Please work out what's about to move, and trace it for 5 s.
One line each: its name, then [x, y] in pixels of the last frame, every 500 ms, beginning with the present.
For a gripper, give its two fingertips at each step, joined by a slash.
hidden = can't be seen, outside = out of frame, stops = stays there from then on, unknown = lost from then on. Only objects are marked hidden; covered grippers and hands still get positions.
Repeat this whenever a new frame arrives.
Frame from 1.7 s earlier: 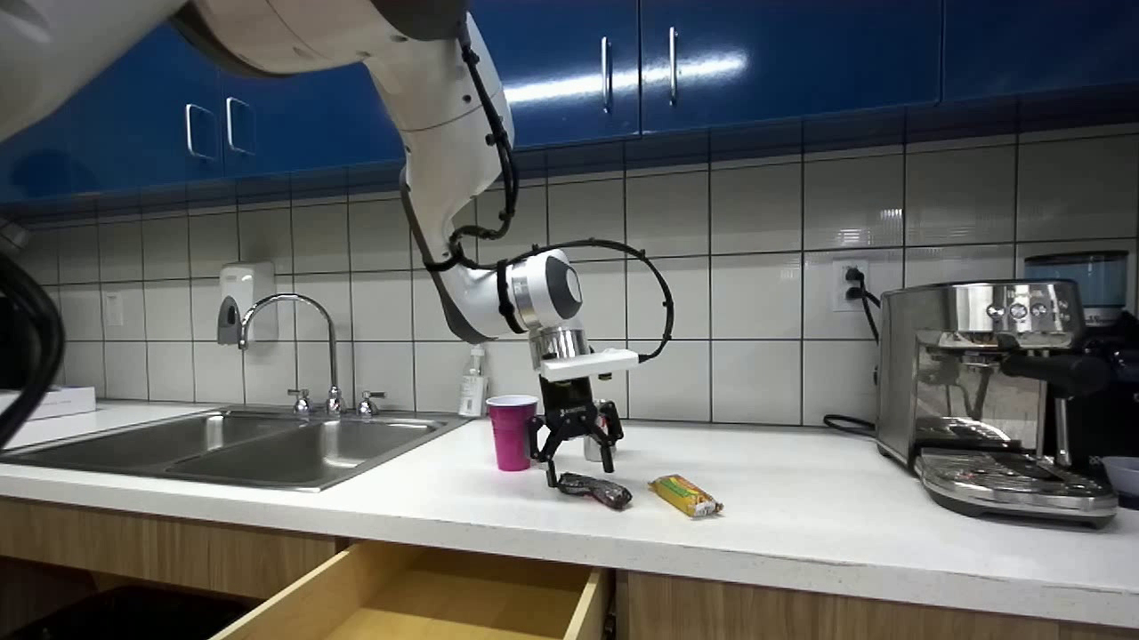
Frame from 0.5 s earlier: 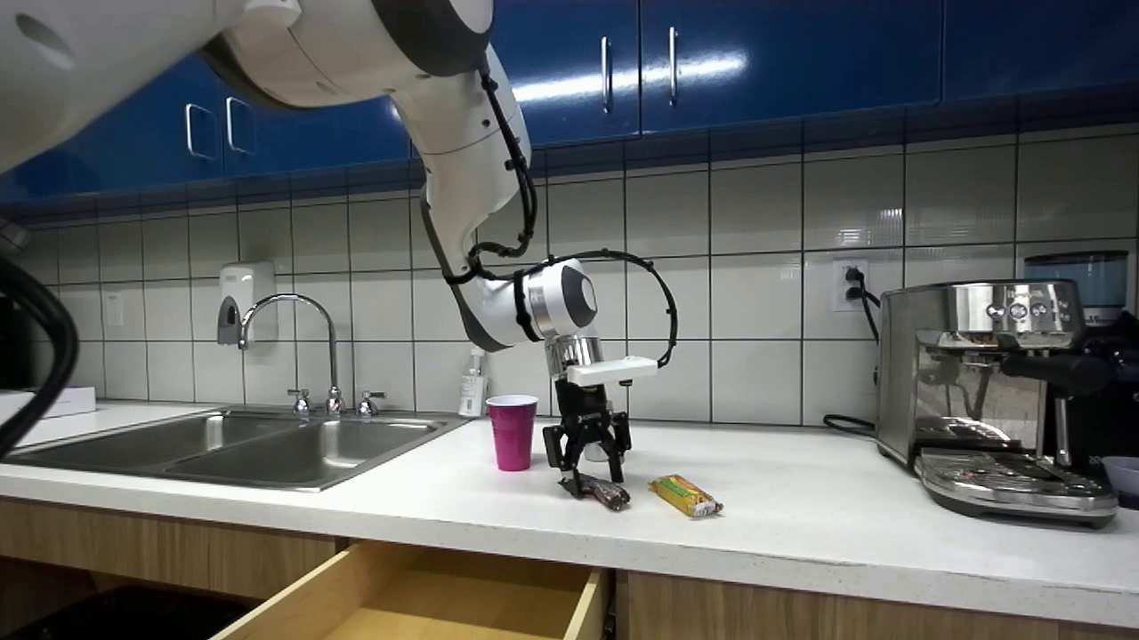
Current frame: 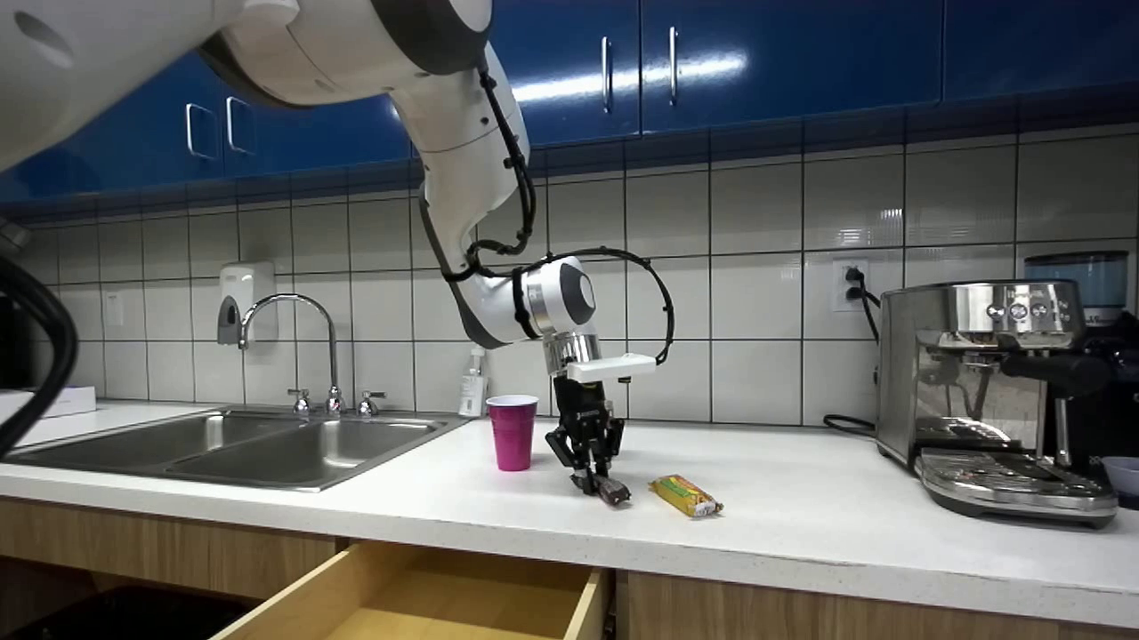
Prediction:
dark wrapped candy bar: [600, 487] [579, 485] [559, 482] [534, 485] [492, 511] [452, 535] hidden hidden hidden hidden hidden
gripper: [604, 490]/[592, 494] [602, 488]/[593, 491] [576, 483]/[568, 486] [537, 489]/[527, 492] [496, 506]/[485, 510] [453, 544]/[440, 549] [436, 565]/[423, 572] [428, 586]/[409, 597] [444, 566]/[387, 601] [481, 515]/[418, 550] [543, 475]/[486, 506]

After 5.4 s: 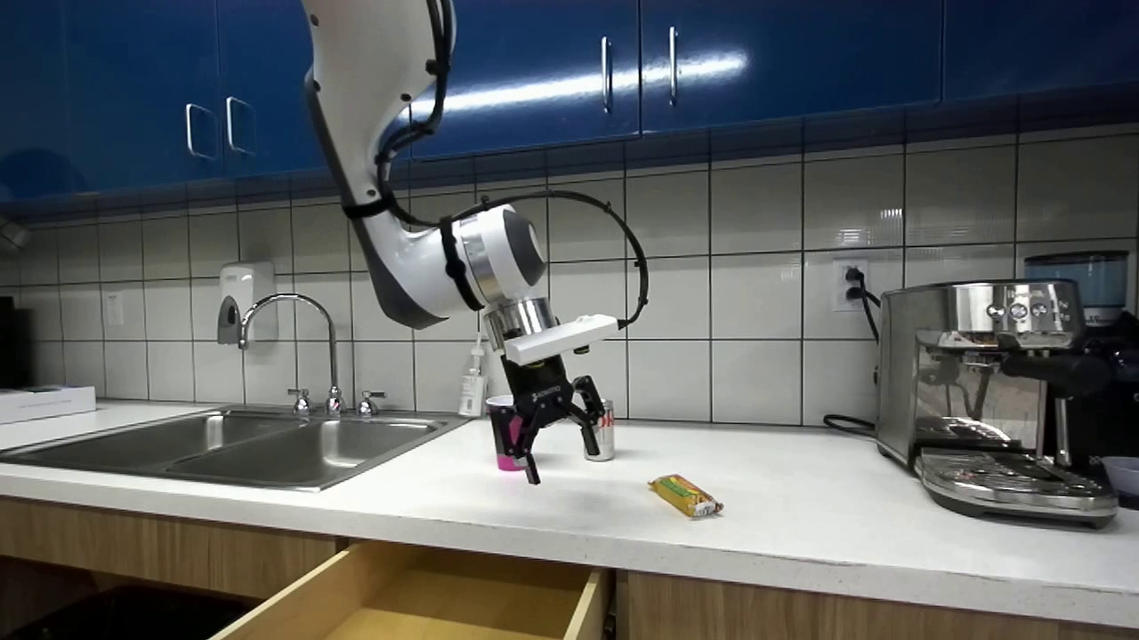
yellow granola bar: [685, 496] [685, 496] [685, 496] [685, 496] [685, 496] [685, 496] [678, 493] [650, 486] [603, 477] [552, 481] [496, 504]
gripper: [590, 457]/[537, 484] [629, 458]/[578, 479] [666, 462]/[615, 481] [692, 472]/[640, 489] [704, 485]/[649, 498] [700, 494]/[663, 502] [693, 495]/[668, 501] [661, 485]/[638, 490] [612, 477]/[589, 482] [562, 480]/[537, 487] [507, 503]/[479, 512]

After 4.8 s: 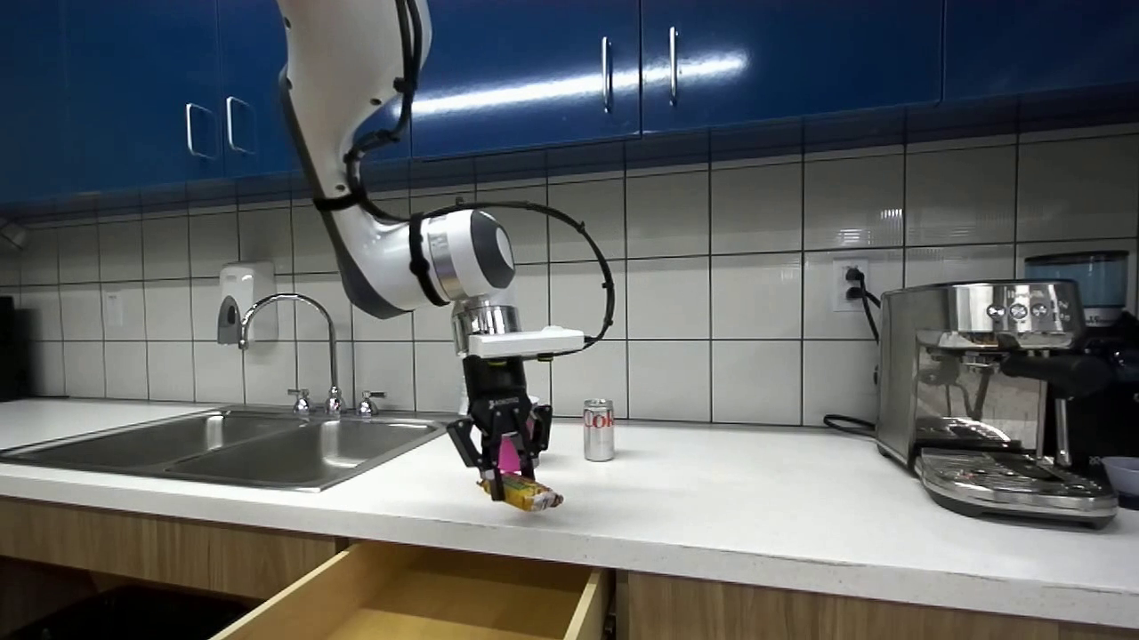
yellow granola bar: [520, 492] [461, 522] [419, 554] [402, 587] [399, 617] [404, 635] [427, 636] stops
gripper: [530, 492]/[503, 500] [473, 521]/[442, 532] [431, 550]/[398, 563] [415, 580]/[380, 596] [414, 613]/[380, 633] [426, 638]/outside [445, 621]/outside [457, 581]/[389, 628] [457, 577]/[372, 618] [430, 601]/[327, 638] outside

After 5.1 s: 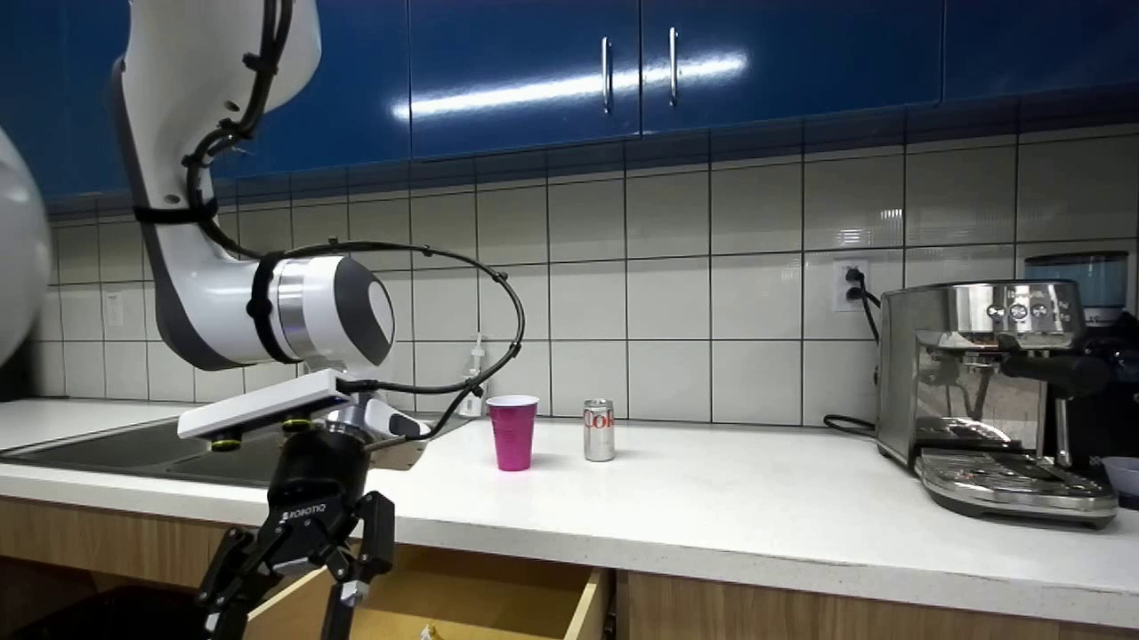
yellow granola bar: [427, 636] [427, 636] [427, 636] [443, 634] [469, 629] [484, 619] [488, 615] [488, 615] [497, 607] hidden hidden
gripper: outside outside outside outside outside outside outside outside outside [468, 631]/[389, 632] [474, 626]/[402, 625]

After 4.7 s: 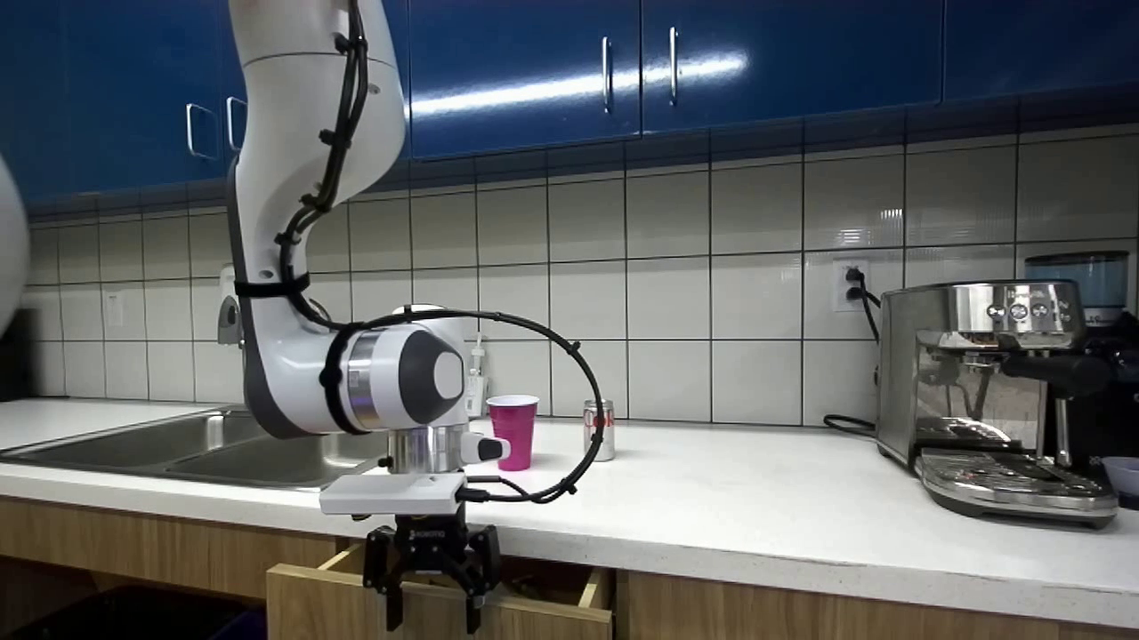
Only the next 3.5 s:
wooden drawer: [447, 599] [454, 598] [461, 598] [467, 597] stops
gripper: [472, 628]/[396, 629] [475, 622]/[406, 620] [481, 613]/[418, 607] [494, 595]/[435, 589] [495, 596]/[436, 591] [496, 585]/[437, 580] [501, 542]/[441, 539] [496, 513]/[432, 513]

